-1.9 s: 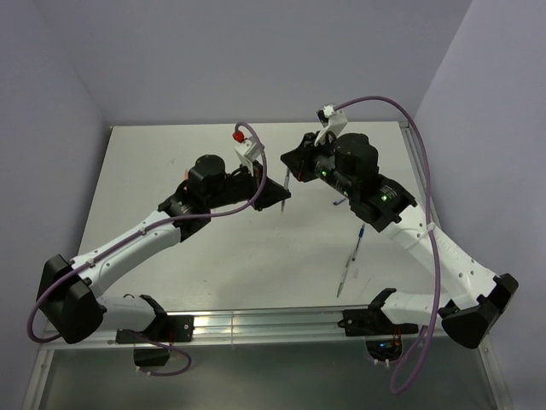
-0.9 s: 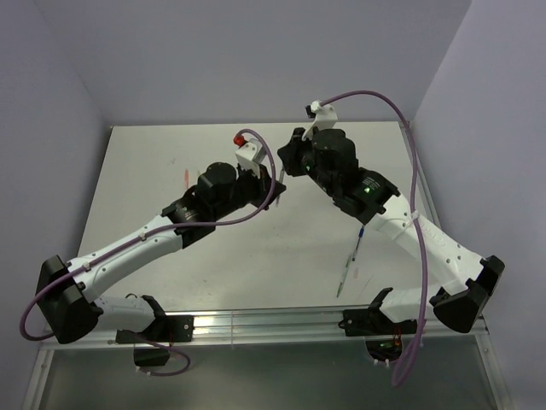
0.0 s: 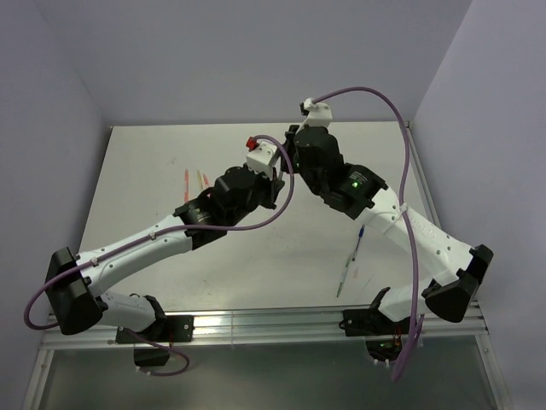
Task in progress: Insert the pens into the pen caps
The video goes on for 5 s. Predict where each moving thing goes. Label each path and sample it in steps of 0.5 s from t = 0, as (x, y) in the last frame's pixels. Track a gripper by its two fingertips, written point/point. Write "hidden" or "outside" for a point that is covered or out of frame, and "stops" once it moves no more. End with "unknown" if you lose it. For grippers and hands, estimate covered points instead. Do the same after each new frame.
purple pen: (279, 179) (274, 184) (281, 179) (266, 184) (226, 183) (222, 186) (222, 188) hidden (222, 188) stops
clear purple pen cap: hidden (276, 167) hidden (266, 167) hidden hidden hidden hidden (217, 175) stops
robot's left gripper: (281, 179)/(282, 179) (276, 183)/(277, 184) (284, 180)/(285, 181) (267, 190)/(268, 189) (228, 188)/(228, 188) (220, 193)/(225, 191) (217, 186)/(224, 183) (256, 187)/(266, 185) (306, 234)/(316, 238) (337, 251)/(347, 258) (336, 259)/(346, 265)
robot's right gripper: (282, 150)/(283, 150) (272, 151)/(273, 151) (278, 155)/(290, 154) (288, 144)/(304, 145) (283, 154)/(299, 154) (285, 157)/(300, 158) (289, 161)/(305, 163) (334, 163)/(348, 167) (353, 173)/(366, 178) (364, 173)/(376, 178) (365, 174)/(377, 180)

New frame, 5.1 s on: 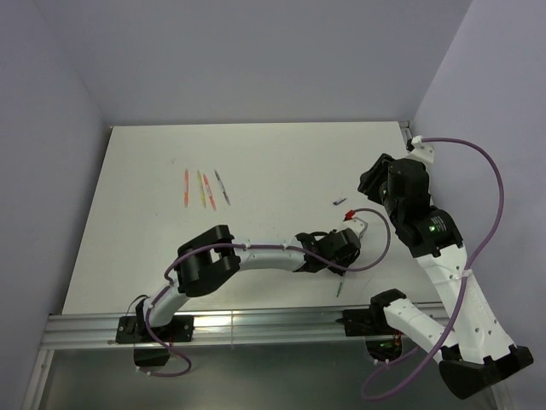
green pen: (344, 276) (344, 276) (344, 277) (332, 269) (300, 259) (289, 252) (285, 239) (280, 236) (274, 234) (263, 234) (252, 233)
robot's left gripper: (337, 259)/(346, 265) (337, 262)/(347, 268) (341, 263)/(349, 270) (341, 264)/(341, 264) (300, 251)/(300, 251) (293, 241)/(293, 241) (288, 230)/(290, 233) (282, 221)/(288, 226) (289, 206)/(297, 211) (330, 243)/(339, 249) (343, 259)/(354, 264)
robot's right gripper: (364, 175)/(377, 180) (363, 175)/(376, 181) (364, 175)/(377, 181) (364, 175)/(376, 181) (355, 176)/(367, 181) (351, 176)/(363, 181) (353, 172)/(366, 177) (353, 172)/(366, 177) (359, 169)/(372, 175) (370, 168)/(383, 174) (374, 173)/(387, 179)

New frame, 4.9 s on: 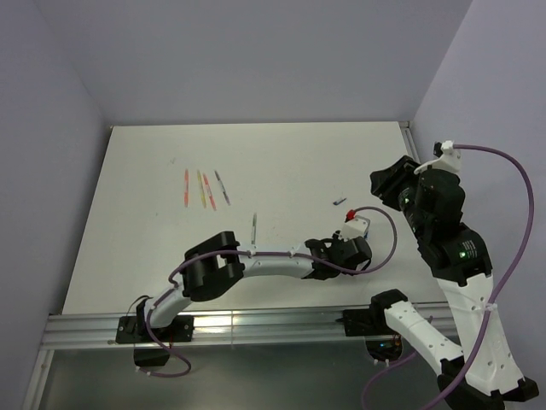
green pen: (253, 233) (243, 233) (232, 233) (221, 232) (211, 232) (198, 231) (187, 231) (178, 231) (171, 230) (171, 229) (192, 223)
robot's left gripper: (342, 257)/(353, 262) (349, 270)/(360, 275) (350, 271)/(360, 276) (349, 271)/(360, 277) (349, 273)/(359, 280) (301, 251)/(313, 255) (208, 217)/(221, 211) (168, 216)/(178, 206) (162, 227)/(167, 220) (160, 226)/(164, 222) (183, 227)/(183, 227)
robot's right gripper: (373, 172)/(386, 179) (377, 176)/(391, 182) (376, 176)/(390, 182) (375, 177)/(389, 183) (377, 177)/(391, 184) (373, 178)/(387, 184) (357, 185)/(369, 189) (350, 189)/(362, 193) stops

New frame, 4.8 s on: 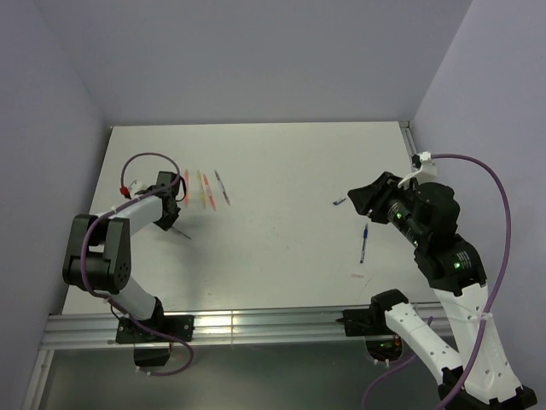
green pen: (173, 229) (214, 217) (255, 212) (291, 232) (316, 234) (317, 238) (317, 238) (315, 238) (308, 244) (300, 252) (296, 252)
robot's left gripper: (167, 224)/(167, 224) (214, 225)/(215, 225) (257, 202)/(257, 202) (300, 221)/(301, 222) (326, 232)/(326, 233) (327, 238)/(327, 238) (326, 235)/(327, 237) (325, 234)/(326, 237) (320, 240)/(321, 242) (307, 254)/(307, 255) (305, 249)/(306, 252)
robot's right gripper: (350, 190)/(362, 193) (347, 189)/(359, 192) (331, 193)/(342, 194) (351, 183)/(364, 187) (363, 180)/(376, 185) (367, 178)/(380, 184) (368, 178)/(381, 184) (369, 177)/(383, 183) (368, 177)/(381, 183) (363, 175)/(377, 181) (363, 176)/(376, 181)

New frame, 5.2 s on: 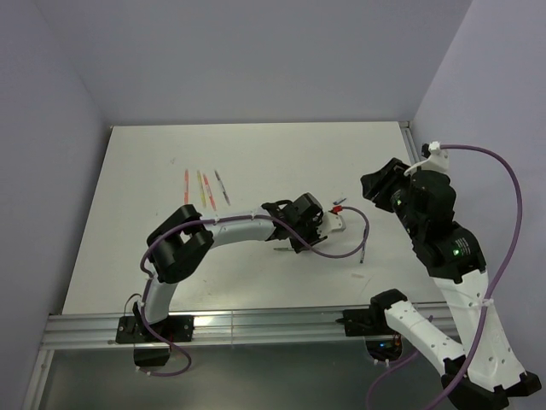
green pen: (295, 249) (295, 244) (296, 245) hidden hidden hidden (296, 245) (296, 245) (296, 245) (290, 250) (281, 237)
robot's left gripper: (308, 244)/(309, 249) (303, 212)/(312, 216) (286, 222)/(294, 214) (288, 247)/(298, 238) (285, 254)/(295, 244) (285, 251)/(295, 241) (285, 245)/(294, 235) (284, 247)/(293, 237) (281, 245)/(287, 238) (278, 241)/(278, 240) (264, 232)/(264, 232)
robot's right gripper: (364, 176)/(377, 182) (363, 177)/(377, 182) (367, 183)/(380, 187) (359, 195)/(372, 198) (356, 201)/(369, 203) (355, 204)/(369, 205) (356, 205)/(370, 206) (357, 205)/(372, 206) (359, 206)/(375, 207) (356, 206)/(372, 207) (338, 206)/(353, 206)

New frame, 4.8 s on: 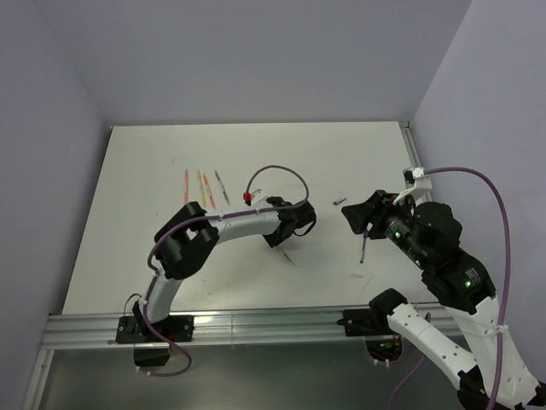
green pen: (282, 249) (279, 211) (291, 203) (295, 200) (300, 204) (319, 200) (357, 188) (379, 181) stops
robot's left gripper: (272, 238)/(272, 237) (272, 197)/(272, 197) (285, 187)/(286, 187) (290, 184)/(291, 184) (296, 186)/(297, 186) (291, 192)/(301, 189) (283, 198)/(292, 199) (341, 239)/(346, 248) (357, 267)/(358, 278) (365, 267)/(366, 277) (362, 270)/(362, 278)
robot's right gripper: (343, 206)/(359, 206) (315, 209)/(328, 208) (293, 205)/(304, 204) (287, 207)/(298, 206) (290, 206)/(294, 206) (304, 202)/(304, 202) (351, 193)/(352, 194) (376, 176)/(378, 176) stops

